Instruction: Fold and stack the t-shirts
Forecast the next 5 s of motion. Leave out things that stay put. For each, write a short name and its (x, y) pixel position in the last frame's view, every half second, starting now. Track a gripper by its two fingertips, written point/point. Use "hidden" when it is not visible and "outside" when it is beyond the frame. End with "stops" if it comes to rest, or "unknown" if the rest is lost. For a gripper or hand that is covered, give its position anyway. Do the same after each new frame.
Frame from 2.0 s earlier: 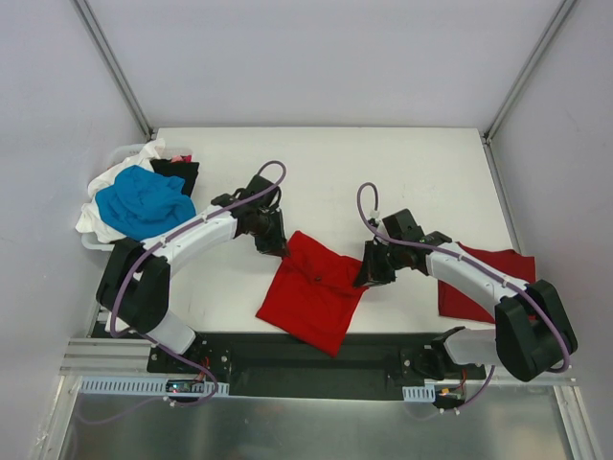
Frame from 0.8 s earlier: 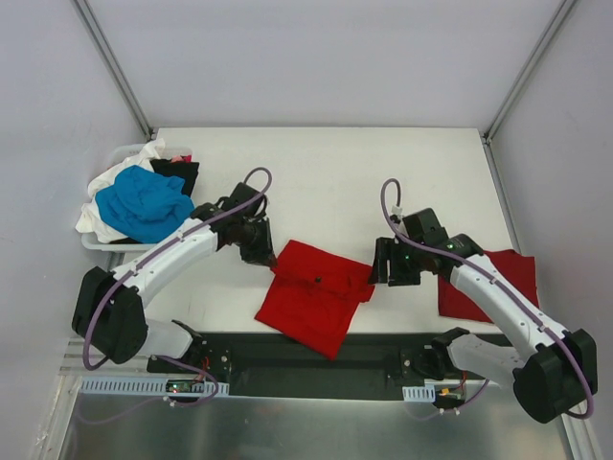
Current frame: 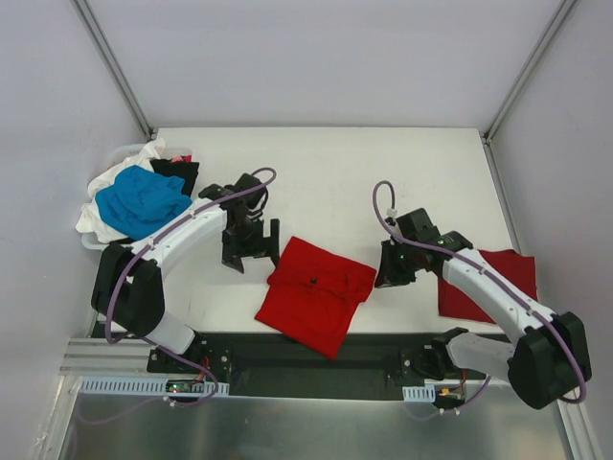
bright red t-shirt: (315, 294) (315, 294) (315, 294) (315, 294) (312, 278) (308, 262) (306, 241) stops
robot's left gripper: (245, 269)/(277, 265) (286, 222)/(292, 222) (297, 238)/(297, 238) (300, 250)/(301, 250) (296, 254)/(297, 254) (280, 225)/(281, 225) (280, 209)/(280, 209) (271, 212)/(271, 212) (281, 196)/(284, 195) (275, 254)/(278, 253) (263, 284)/(269, 283)
robot's right gripper: (376, 285)/(377, 285) (363, 275)/(363, 275) (351, 267)/(351, 267) (345, 270)/(345, 270) (343, 279)/(343, 279) (350, 232)/(350, 232) (343, 210)/(343, 210) (348, 207)/(348, 207) (329, 212)/(341, 216) (338, 262)/(351, 265) (339, 292)/(358, 293)

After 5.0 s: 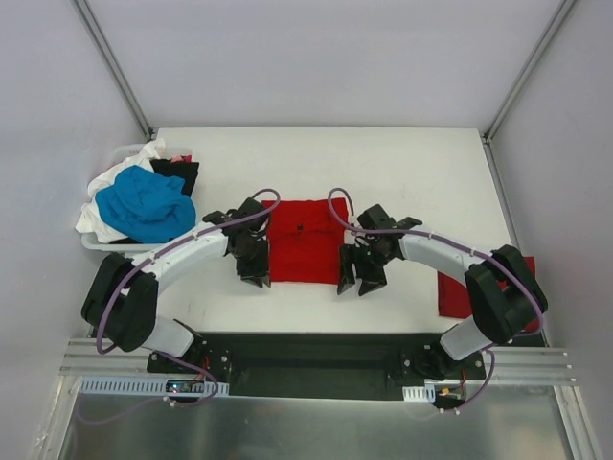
bright red t-shirt: (304, 241) (304, 241) (307, 240) (306, 238) (304, 225) (300, 211) (295, 191) (294, 186) (296, 206) (296, 233) (290, 255)
robot's left gripper: (263, 284)/(269, 283) (247, 285)/(274, 283) (276, 261)/(291, 259) (278, 265)/(279, 265) (279, 239)/(280, 239) (264, 222)/(265, 222) (267, 193)/(268, 193) (262, 196)/(263, 195) (264, 215)/(265, 215) (261, 262)/(262, 262) (241, 288)/(269, 279)
robot's right gripper: (339, 292)/(358, 293) (336, 290)/(358, 291) (328, 276)/(342, 277) (334, 271)/(334, 271) (325, 233)/(325, 233) (337, 211)/(337, 211) (335, 188)/(335, 188) (327, 179)/(327, 179) (330, 225)/(330, 225) (329, 257)/(329, 257) (316, 284)/(341, 284)

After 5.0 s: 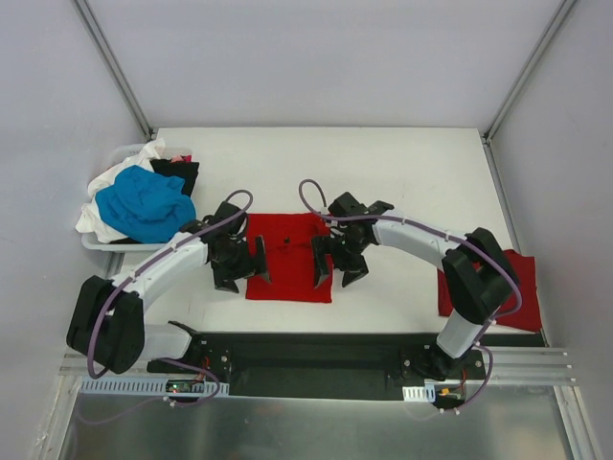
robot's left gripper: (240, 289)/(270, 279) (243, 249)/(275, 241) (243, 246)/(274, 238) (251, 249)/(282, 240) (245, 262)/(276, 253) (250, 255)/(280, 246) (265, 248)/(269, 246) (268, 222)/(270, 221) (267, 211)/(270, 210) (260, 237)/(262, 236) (259, 241)/(262, 240)
robot's right gripper: (316, 285)/(342, 284) (314, 248)/(337, 248) (319, 230)/(342, 233) (312, 229)/(334, 235) (318, 245)/(340, 251) (313, 235)/(334, 241) (323, 237)/(323, 237) (321, 226)/(321, 226) (326, 232)/(337, 235) (325, 238)/(336, 241) (324, 236)/(326, 236)

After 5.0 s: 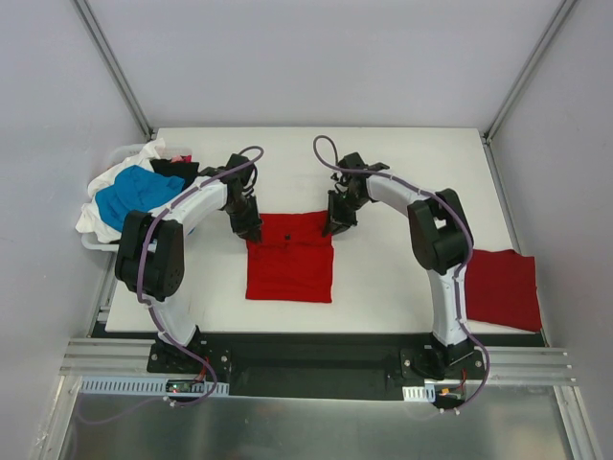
bright red t-shirt: (289, 257) (289, 255) (291, 256) (292, 265) (293, 273) (294, 278) (300, 287) (300, 287) (298, 287) (305, 246) (309, 220)
robot's left gripper: (259, 241)/(262, 240) (262, 224)/(265, 224) (257, 223)/(260, 222) (250, 249)/(253, 248) (251, 267)/(254, 266) (246, 287)/(249, 286) (233, 295)/(257, 289) (273, 241)/(273, 241) (270, 285)/(270, 285) (277, 235)/(277, 235) (272, 222)/(272, 222)
robot's right gripper: (324, 236)/(326, 236) (325, 222)/(325, 222) (322, 217)/(322, 217) (330, 270)/(331, 270) (333, 285)/(333, 285) (334, 302)/(334, 302) (331, 325)/(353, 320) (332, 282)/(332, 282) (322, 298)/(322, 298) (328, 246)/(328, 246) (338, 219)/(338, 219)

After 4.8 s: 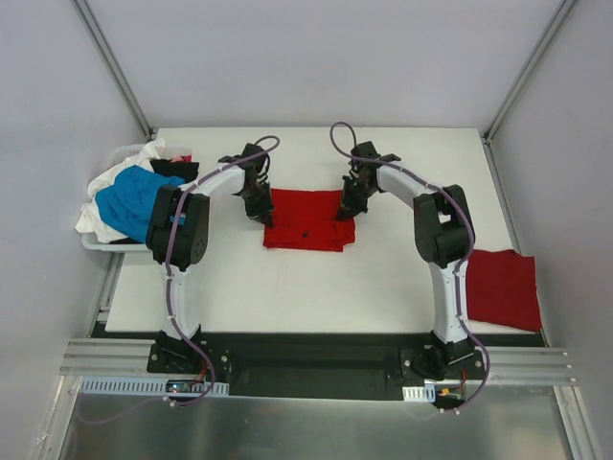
bright red t-shirt: (308, 219) (309, 222) (310, 223) (310, 223) (310, 223) (310, 223) (310, 223) (310, 223) (307, 224) (281, 227) (256, 230)
robot's left gripper: (272, 224)/(273, 224) (269, 217)/(274, 216) (270, 249)/(274, 248) (264, 236)/(270, 234) (244, 222)/(269, 214) (258, 214)/(280, 206) (252, 207)/(275, 199) (301, 207)/(301, 207) (309, 232)/(309, 232) (285, 233)/(285, 233) (249, 238)/(249, 238)
robot's right gripper: (337, 220)/(337, 220) (336, 230)/(345, 233) (328, 269)/(337, 270) (331, 258)/(344, 259) (344, 239)/(372, 246) (343, 231)/(368, 242) (371, 213)/(371, 213) (379, 230)/(379, 230) (383, 234)/(383, 234) (384, 237)/(384, 237) (380, 239)/(380, 239)

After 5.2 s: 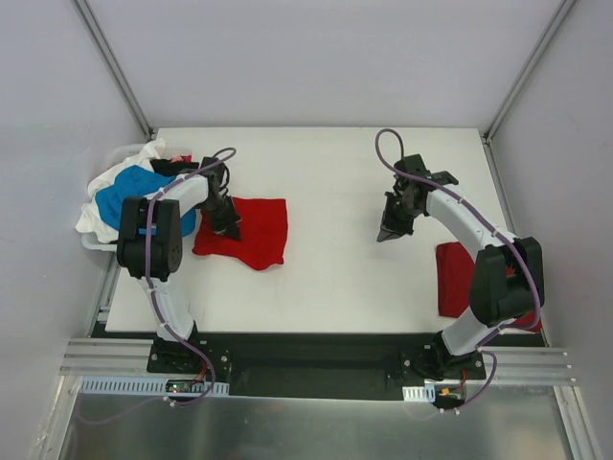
dark red folded t-shirt: (488, 286) (488, 286) (488, 286) (488, 286) (488, 286) (488, 286) (485, 283) (462, 262) (401, 241) (365, 232) (361, 220)
robot's left gripper: (237, 240)/(237, 239) (251, 177)/(251, 177) (257, 207)/(257, 206) (256, 213)/(256, 213) (258, 222)/(259, 222) (257, 215)/(258, 215) (244, 209)/(247, 208) (241, 210)/(244, 210) (238, 215)/(241, 214) (237, 221)/(241, 220) (233, 222)/(239, 221)
robot's right gripper: (379, 239)/(379, 239) (400, 208)/(400, 208) (466, 258)/(466, 258) (510, 302)/(510, 302) (482, 290)/(482, 290) (476, 273)/(476, 273) (472, 278)/(472, 278) (451, 253)/(451, 253) (380, 236)/(380, 236) (351, 228)/(351, 228) (349, 212)/(349, 213)

